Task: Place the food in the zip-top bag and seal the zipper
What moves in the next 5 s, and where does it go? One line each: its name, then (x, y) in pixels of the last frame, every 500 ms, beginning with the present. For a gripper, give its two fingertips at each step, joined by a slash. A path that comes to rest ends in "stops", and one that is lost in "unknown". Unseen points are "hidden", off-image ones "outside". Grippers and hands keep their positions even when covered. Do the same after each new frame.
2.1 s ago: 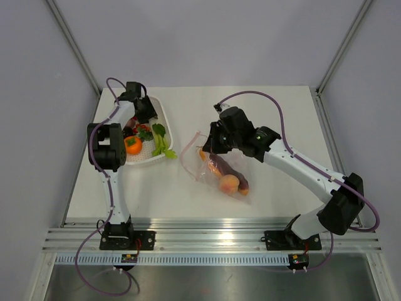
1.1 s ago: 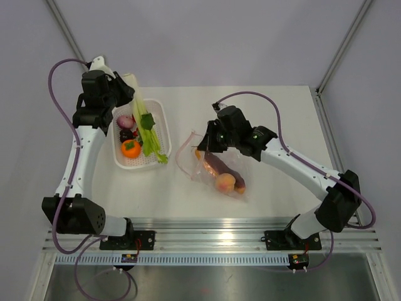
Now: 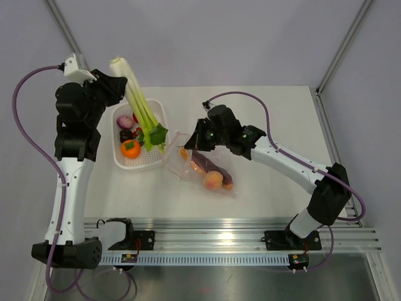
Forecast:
clear zip-top bag: (200, 164) (198, 164) (193, 162) (189, 160) (190, 158) (189, 157) (189, 158) (188, 160) (185, 158) (185, 162) (186, 167)
celery bunch: (140, 107) (154, 118) (165, 136) (175, 146) (177, 148) (176, 142) (181, 150) (178, 153) (173, 144) (171, 146) (177, 157)
robot's left gripper: (121, 79)/(124, 78) (141, 94)/(145, 92) (137, 109)/(140, 107) (153, 127)/(157, 125) (149, 129)/(152, 127) (149, 122)/(152, 119) (161, 136)/(164, 134) (154, 135)/(157, 133) (150, 126)/(153, 124) (151, 130)/(154, 128) (155, 143)/(158, 141)
robot's right gripper: (186, 147)/(186, 147) (184, 145)/(184, 145) (182, 141)/(182, 141) (179, 135)/(179, 135) (177, 134)/(177, 134) (176, 135)/(176, 135) (176, 136)/(176, 136) (174, 136)/(174, 136) (170, 137)/(170, 137) (169, 138)/(169, 138) (168, 139)/(168, 139)

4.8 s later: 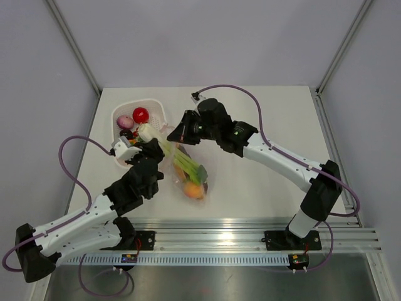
clear zip-top bag: (185, 166) (189, 170) (195, 172) (194, 172) (192, 170) (192, 169) stops
celery bunch: (175, 156) (183, 158) (190, 164) (188, 166) (187, 168) (187, 167) (187, 167) (187, 167) (187, 167) (187, 167) (187, 164)
robot's left gripper: (151, 141)/(154, 139) (161, 141)/(164, 139) (169, 145)/(172, 144) (155, 146)/(168, 142) (135, 141)/(150, 135) (147, 150)/(161, 144) (157, 153)/(165, 150) (158, 154)/(169, 150) (156, 157)/(166, 154) (158, 157)/(164, 156) (163, 152)/(163, 152)
robot's right gripper: (168, 138)/(168, 138) (167, 140)/(167, 140) (168, 141)/(168, 141) (172, 144)/(172, 144) (175, 144)/(175, 144) (177, 143)/(177, 143) (177, 143)/(177, 143) (177, 143)/(177, 143) (177, 143)/(177, 143) (177, 143)/(177, 143) (182, 139)/(182, 139)

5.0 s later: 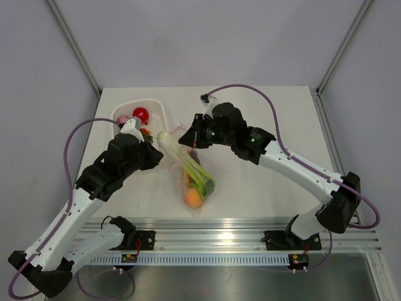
clear zip-top bag: (190, 168) (185, 143) (190, 144) (205, 142) (205, 147) (203, 149) (202, 150) (201, 151) (201, 152) (201, 153) (202, 156)
celery bunch: (187, 166) (187, 141) (197, 143) (212, 141) (211, 149) (210, 150) (209, 151) (209, 152) (209, 153) (209, 154) (209, 156)
orange persimmon: hidden (131, 149) (131, 149) (131, 149) (131, 149) (131, 149) (131, 149) (131, 149) (134, 148) (137, 148) (135, 133)
robot's left gripper: (162, 154)/(162, 154) (179, 131)/(179, 131) (179, 122)/(179, 122) (181, 131)/(186, 131) (158, 130)/(172, 128) (132, 133)/(152, 127) (118, 150)/(141, 144) (121, 149)/(142, 144) (124, 151)/(143, 146) (128, 150)/(145, 145) (123, 136)/(141, 130)
robot's right gripper: (180, 140)/(180, 140) (190, 126)/(190, 126) (200, 118)/(200, 118) (206, 117)/(206, 117) (204, 126)/(204, 126) (203, 127)/(203, 127) (201, 129)/(201, 129) stops

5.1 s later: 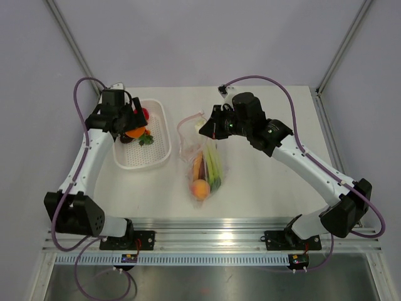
celery bunch: (209, 157) (209, 157) (209, 157) (209, 157) (210, 158) (210, 158) (209, 157) (208, 157) (204, 154) (199, 150) (196, 148)
orange persimmon: (135, 128) (174, 124) (185, 127) (188, 131) (186, 136) (188, 139) (195, 153) (202, 169) (205, 166) (206, 161) (206, 161)
robot's left gripper: (126, 127)/(144, 122) (169, 121)/(185, 121) (182, 125)/(196, 124) (185, 130)/(197, 128) (183, 134)/(198, 131) (183, 134)/(199, 132) (178, 131)/(195, 129) (167, 125)/(186, 125) (181, 136)/(185, 136) (184, 136)/(184, 136) (182, 134)/(182, 134)
robot's right gripper: (200, 131)/(200, 131) (200, 131)/(200, 131) (200, 131)/(200, 131) (199, 131)/(199, 131) (199, 131)/(199, 131) (199, 131)/(199, 131) (200, 131)/(200, 131) (200, 132)/(200, 132) (197, 130)/(197, 129) (191, 137)/(204, 127) (192, 159)/(207, 145)

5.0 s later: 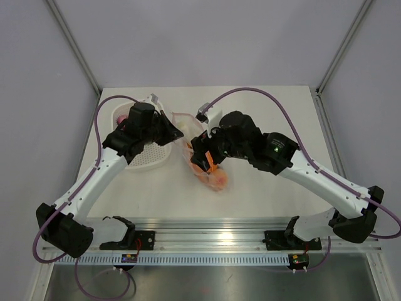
clear zip-top bag: (199, 152) (200, 153) (204, 155) (217, 162) (219, 159) (219, 157) stops
celery bunch: (196, 148) (197, 149) (198, 155) (208, 166) (210, 164) stops
orange persimmon: (206, 161) (206, 161) (209, 161) (226, 163) (227, 159) stops
robot's left gripper: (182, 134)/(182, 134) (183, 133)/(183, 133) (164, 125)/(182, 121) (153, 126)/(171, 137) (165, 145)/(176, 163) (174, 154)/(181, 173) (176, 156)/(182, 174) (178, 159)/(182, 171) (180, 157)/(182, 164) (179, 155)/(182, 162) (180, 158)/(181, 160)
robot's right gripper: (192, 159)/(207, 145) (196, 150)/(203, 145) (214, 137)/(214, 137) (215, 142)/(215, 142) (220, 139)/(220, 139) (223, 138)/(223, 138) (223, 137)/(223, 137) (224, 135)/(224, 135) stops

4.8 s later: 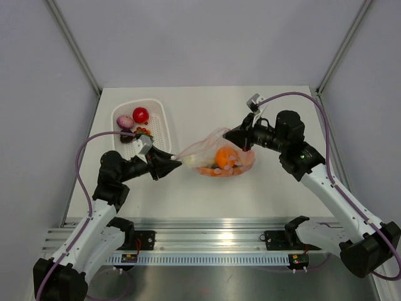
clear zip-top bag: (218, 154) (217, 155) (212, 157) (212, 160) (213, 161) (213, 162) (213, 166) (213, 174) (201, 170) (195, 164) (198, 162)
celery bunch: (209, 162) (208, 162) (206, 163) (207, 166) (207, 167) (208, 167) (206, 168) (203, 171) (195, 163) (188, 157) (192, 154)
orange persimmon: (226, 157) (224, 159) (215, 165) (216, 167) (216, 167) (217, 167) (217, 169) (215, 173) (206, 169) (199, 167) (202, 166)
robot's left gripper: (180, 158)/(182, 162) (179, 157)/(179, 157) (182, 150)/(182, 150) (183, 156)/(183, 156) (183, 156)/(183, 156) (183, 157)/(183, 157) (183, 157)/(183, 157) (180, 153)/(180, 153) (169, 138)/(169, 138) (163, 131)/(163, 131) (171, 126)/(171, 126)
robot's right gripper: (224, 134)/(224, 134) (224, 135)/(225, 134) (224, 128)/(229, 116) (186, 149)/(186, 137) (180, 156)/(179, 146) (178, 154)/(177, 151) (178, 154)/(178, 152) (194, 157)/(194, 156) (207, 163)/(207, 161) (227, 169)/(228, 168) (234, 158)/(235, 157)

